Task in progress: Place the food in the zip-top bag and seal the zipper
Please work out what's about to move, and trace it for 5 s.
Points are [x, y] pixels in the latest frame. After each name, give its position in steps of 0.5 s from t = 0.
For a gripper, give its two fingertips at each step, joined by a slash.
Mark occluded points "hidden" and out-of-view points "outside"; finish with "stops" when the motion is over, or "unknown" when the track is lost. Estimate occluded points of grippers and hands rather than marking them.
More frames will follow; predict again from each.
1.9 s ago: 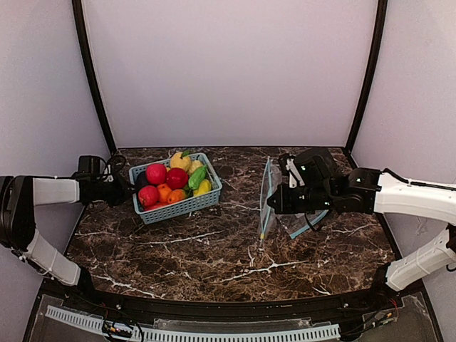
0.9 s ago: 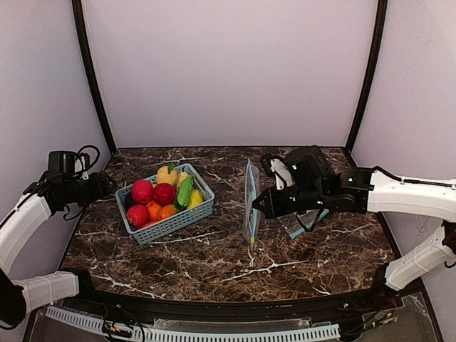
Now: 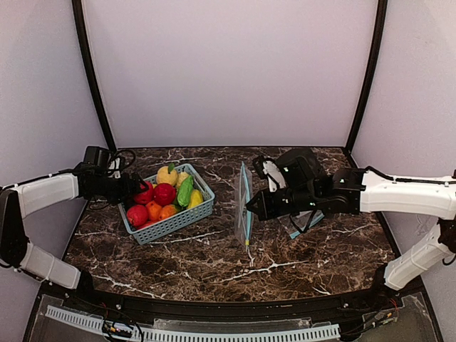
clear zip-top bag with blue zipper: [244, 205] [242, 204] [243, 204] [240, 204] [239, 204] [244, 209] [254, 213] [257, 221] [257, 225] [255, 223] [253, 221]
pinkish-red apple: [142, 192] [142, 191] [135, 182] [167, 173] [224, 177] [236, 180] [234, 186] [232, 198] [232, 208] [236, 213] [235, 213]
robot's left gripper: [131, 196]/[148, 187] [135, 196]/[149, 188] [128, 188]/[142, 182] [154, 167]/[165, 167] [228, 175]/[237, 178] [228, 181]/[241, 183] [225, 186]/[239, 188] [224, 197]/[238, 200] [230, 211]/[240, 216] [232, 212]/[242, 218] [228, 207]/[241, 214]
robot's right gripper: [248, 206]/[248, 206] [247, 205]/[247, 204] [247, 204]/[248, 204] [243, 203]/[243, 203] [242, 204]/[242, 204] [243, 203]/[243, 203] [243, 204]/[243, 204] [239, 209]/[240, 209] stops

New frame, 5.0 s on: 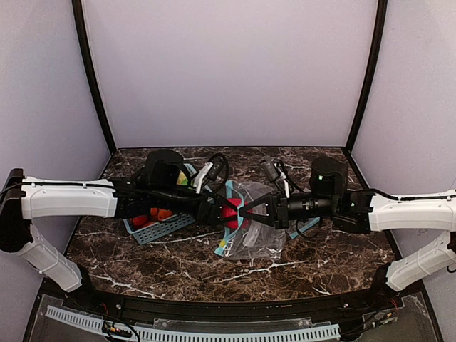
clear zip-top bag with blue zipper: [253, 222] [252, 218] [248, 216] [243, 215] [243, 218] [245, 219] [232, 216] stops
pinkish-red apple: [234, 213] [239, 211] [242, 212] [244, 220] [250, 228] [253, 228] [232, 225] stops
robot's left gripper: [229, 208]/[242, 215] [217, 201]/[229, 209] [212, 212]/[227, 212] [227, 212]/[243, 210] [223, 216]/[231, 215] [221, 214]/[223, 214] [204, 212]/[205, 211] [210, 214]/[211, 214] [210, 214]/[212, 214] [201, 214]/[207, 214] [161, 189]/[182, 184]
robot's right gripper: [240, 211]/[240, 211] [246, 209]/[246, 209] [245, 208]/[245, 208] [244, 210]/[244, 210] [247, 212]/[247, 212] [249, 213]/[249, 213] [258, 210]/[259, 210] [243, 203]/[260, 200] [229, 199]/[244, 195] [232, 197]/[233, 197] [233, 198]/[233, 197]

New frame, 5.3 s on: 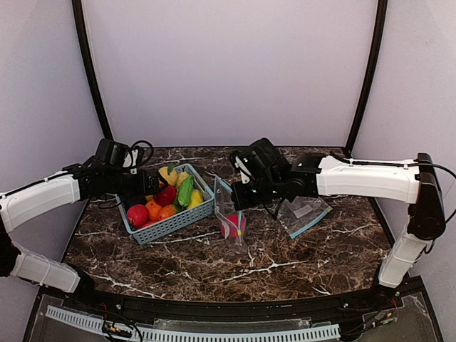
clear zip-top bag with blue zipper: [230, 215] [230, 215] [230, 215] [229, 215] [228, 214] [228, 215] [230, 215] [231, 217] [230, 220] [227, 222] [225, 223]
dark red pomegranate: [165, 194] [165, 194] [165, 194] [161, 193] [166, 179] [202, 182] [213, 187] [219, 197] [221, 210] [220, 218] [218, 218]
robot's left gripper: [145, 189]/[168, 185] [153, 193]/[173, 187] [154, 195]/[171, 190] [154, 194]/[170, 190] [144, 168]/[157, 166] [201, 182]/[212, 184] [211, 186]/[222, 186] [206, 196]/[220, 195] [208, 201]/[225, 203] [204, 199]/[225, 202] [192, 213]/[211, 210]

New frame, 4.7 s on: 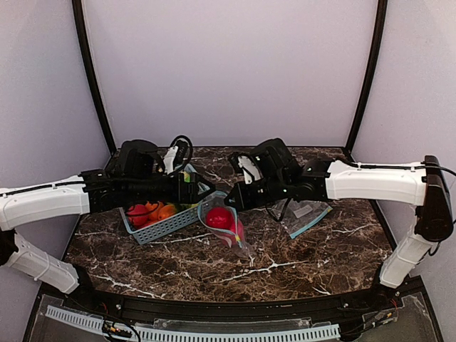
robot's left gripper: [194, 189]/[215, 189] [197, 218]/[208, 215] [205, 213]/[205, 213] [205, 215]/[206, 215] [205, 215]/[205, 215] [204, 216]/[205, 216] [203, 216]/[204, 216] [203, 217]/[203, 217] [200, 218]/[201, 218] [181, 200]/[199, 199] [131, 198]/[156, 197]
robot's right gripper: [226, 201]/[226, 201] [225, 201]/[225, 201] [216, 207]/[232, 204] [215, 212]/[233, 207] [216, 217]/[235, 212] [216, 215]/[237, 209] [217, 201]/[233, 196] [217, 209]/[222, 208] [219, 204]/[219, 204] stops

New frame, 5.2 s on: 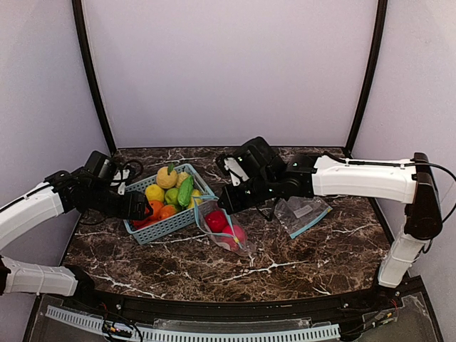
red apple: [138, 215] [138, 215] [138, 214] [136, 207] [152, 199] [184, 199] [207, 208] [213, 218] [217, 225] [218, 228] [216, 229]
robot's left gripper: [127, 211]/[152, 211] [124, 210]/[149, 210] [129, 211]/[148, 212] [129, 209]/[145, 210] [137, 192]/[149, 192] [184, 198]/[196, 202] [199, 203]/[212, 206] [208, 215]/[222, 219] [214, 220]/[231, 227] [213, 218]/[232, 225] [198, 194]/[218, 201]

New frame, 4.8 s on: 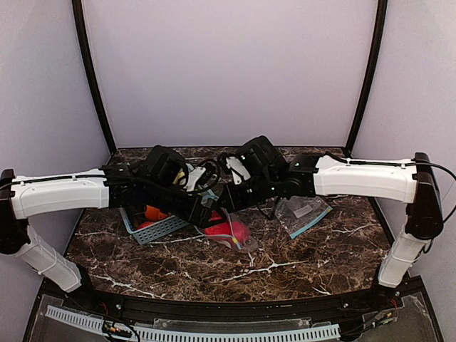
clear zip-top bag with blue zipper: [224, 226] [223, 226] [223, 226] [223, 226] [222, 226] [222, 226] [223, 225] [235, 221] [238, 223] [237, 234] [231, 240]
pinkish-red apple: [237, 232] [236, 233] [236, 233] [236, 233] [234, 234] [234, 234] [236, 234] [247, 229] [245, 231] [249, 239] [245, 243]
dark red pomegranate: [217, 221] [216, 221] [216, 221] [216, 221] [214, 221] [214, 221] [216, 221] [225, 216] [225, 223] [227, 224] [221, 230]
red apple: [217, 229] [215, 229] [215, 229] [215, 229] [213, 229] [213, 229] [214, 229] [227, 225] [228, 232] [229, 240] [223, 247]
green bitter gourd: [185, 191] [185, 191] [185, 191] [185, 191] [186, 189] [184, 185] [174, 173] [177, 178] [207, 221] [212, 223] [216, 234]
robot's left gripper: [205, 211]/[226, 219] [170, 179]/[191, 180] [170, 197]/[187, 195] [177, 202]/[194, 198] [179, 199]/[192, 197] [180, 199]/[188, 197] [169, 186]/[176, 184] [164, 188]/[169, 191] [190, 225]/[194, 232] [193, 223]/[198, 232] [198, 233]/[202, 241]
robot's right gripper: [219, 203]/[219, 203] [219, 203]/[219, 202] [219, 202]/[220, 202] [219, 202]/[220, 202] [218, 201]/[219, 201] [218, 204]/[218, 204] [221, 201]/[221, 201] [234, 197]/[234, 197] [237, 199]/[237, 199] [234, 212]/[235, 212] [223, 220]/[223, 220]

